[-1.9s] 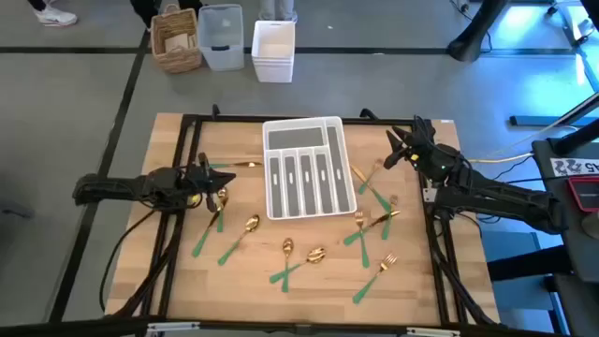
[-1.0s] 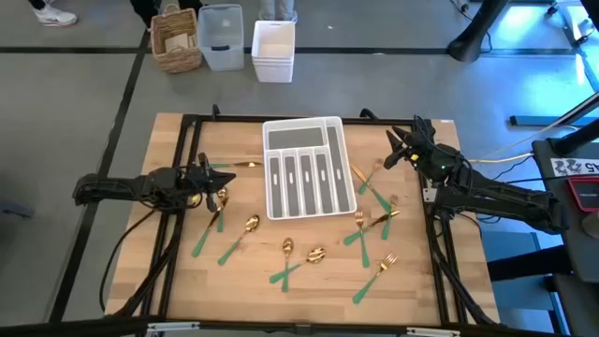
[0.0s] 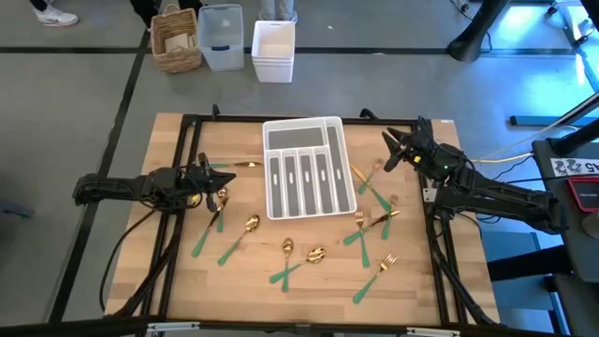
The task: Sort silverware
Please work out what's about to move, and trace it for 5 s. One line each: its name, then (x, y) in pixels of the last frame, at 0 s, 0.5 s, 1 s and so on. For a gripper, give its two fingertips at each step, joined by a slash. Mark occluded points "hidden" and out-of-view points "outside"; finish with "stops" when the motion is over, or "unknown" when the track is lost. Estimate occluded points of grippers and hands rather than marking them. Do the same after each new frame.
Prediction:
gold fork with green handle: (362, 240) (362, 240) (362, 240) (362, 240) (362, 240) (362, 240) (362, 240) (362, 240) (361, 240) (361, 243) (347, 231)
robot's right gripper: (383, 132)/(388, 128) (379, 137)/(383, 132) (364, 160)/(365, 154) (344, 211)/(347, 208) (353, 239)/(359, 237) (360, 244)/(366, 242) (359, 239)/(364, 237) (358, 242)/(364, 240) (362, 241)/(363, 241) (363, 244)/(363, 243) (344, 231)/(345, 231)

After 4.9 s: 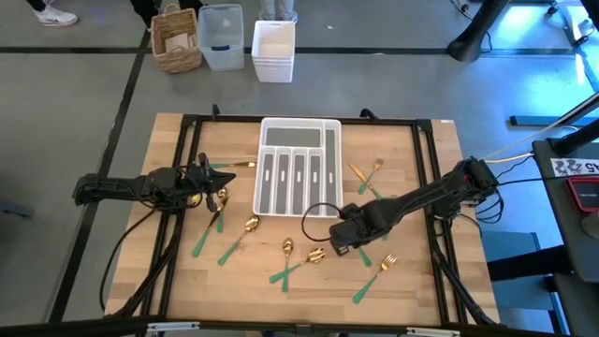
gold fork with green handle: (354, 240) (322, 195) (312, 179) (316, 181) stops
robot's left gripper: (236, 176)/(236, 176) (236, 176)/(236, 176) (236, 176)/(236, 176) (236, 176)/(236, 176) (236, 176)/(236, 176) (237, 177)/(237, 177) (238, 179)/(238, 179) (239, 179)/(239, 179) (239, 199)/(239, 199) (240, 218)/(240, 218) (239, 240)/(239, 240)
robot's right gripper: (352, 239)/(352, 238) (317, 191)/(318, 191) (312, 179)/(313, 178) (315, 181)/(316, 180) (317, 181)/(318, 181) (312, 182)/(315, 182) (311, 185)/(315, 185) (321, 179)/(325, 178) (320, 173)/(323, 171) (325, 198)/(326, 193) (350, 201)/(350, 196)

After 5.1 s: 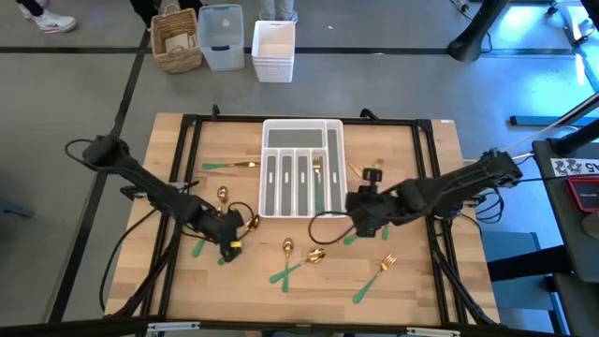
gold spoon with green handle: (240, 239) (240, 239) (240, 239) (240, 239) (240, 239) (237, 238) (237, 237) (255, 227) (277, 203) (286, 182) (288, 181)
robot's left gripper: (239, 245)/(239, 245) (244, 241)/(244, 241) (242, 236)/(243, 239) (242, 230)/(246, 237) (243, 232)/(246, 236) (241, 232)/(243, 235) (243, 232)/(243, 233) (258, 232)/(258, 232) (283, 195)/(283, 195) (292, 174)/(292, 174) (288, 174)/(288, 174)
robot's right gripper: (352, 202)/(353, 196) (359, 214)/(359, 208) (360, 217)/(360, 211) (360, 217)/(360, 211) (360, 217)/(360, 211) (360, 217)/(360, 211) (360, 217)/(360, 211) (361, 216)/(361, 210) (371, 198)/(372, 192) (381, 183)/(383, 177) (382, 184)/(384, 178)

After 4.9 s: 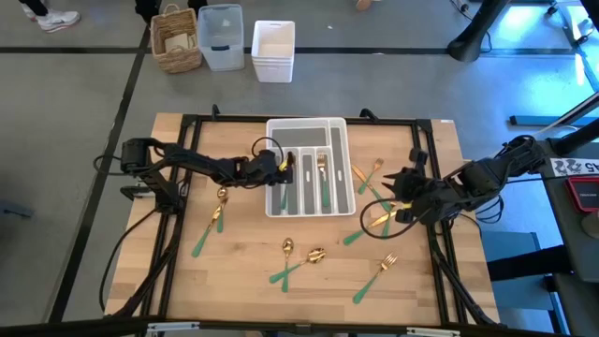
gold fork with green handle: (374, 279) (374, 279) (374, 279) (374, 279) (374, 279) (374, 279) (374, 279) (374, 278) (373, 275) (371, 271) (364, 253)
robot's left gripper: (290, 174)/(290, 174) (290, 173)/(291, 172) (296, 172)/(296, 172) (301, 171)/(301, 171) (300, 207)/(300, 207) (298, 219)/(298, 219) (297, 214)/(297, 214) stops
robot's right gripper: (383, 183)/(384, 177) (382, 186)/(383, 181) (382, 187)/(383, 182) (380, 204)/(381, 199) (368, 238)/(367, 233) (368, 264)/(367, 259) (376, 279)/(373, 274) (377, 278)/(375, 273) (377, 272)/(376, 270) (373, 270)/(373, 269) (368, 251)/(368, 250)

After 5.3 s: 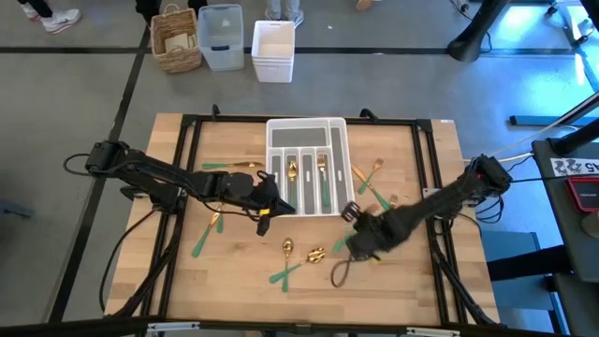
gold fork with green handle: (355, 230) (333, 188) (328, 183) stops
robot's left gripper: (295, 211)/(295, 211) (283, 208)/(283, 208) (280, 206)/(280, 206) (279, 206)/(279, 206) (278, 206)/(278, 206) (277, 206)/(277, 206) (277, 206)/(277, 207) (277, 206)/(277, 207) (277, 205)/(277, 205) (278, 194)/(278, 195) (282, 221)/(282, 221)
robot's right gripper: (357, 223)/(356, 223) (347, 183)/(347, 183) (333, 170)/(332, 169) (327, 177)/(325, 177) (325, 183)/(323, 183) (322, 183)/(320, 182) (329, 181)/(327, 181) (327, 180)/(324, 179) (323, 177)/(316, 175) (340, 176)/(336, 169) (363, 190)/(360, 183)

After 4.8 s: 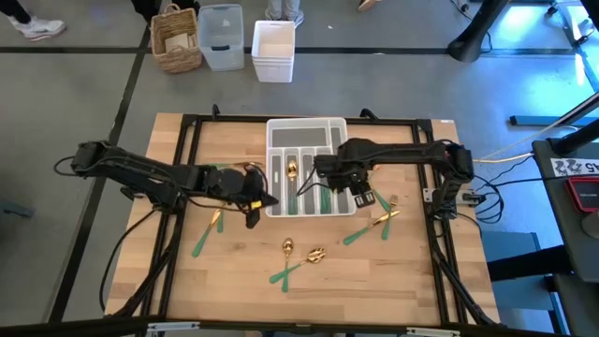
robot's left gripper: (278, 203)/(279, 204) (283, 237)/(283, 238) (293, 246)/(293, 246) stops
robot's right gripper: (359, 188)/(356, 181) (364, 212)/(361, 205) (380, 221)/(378, 214) (388, 212)/(386, 204) (379, 188)/(376, 181) (377, 175)/(375, 168) (373, 173)/(371, 166) (376, 173)/(374, 166) (375, 169)/(373, 163) (372, 170)/(369, 164) (372, 168)/(372, 168)

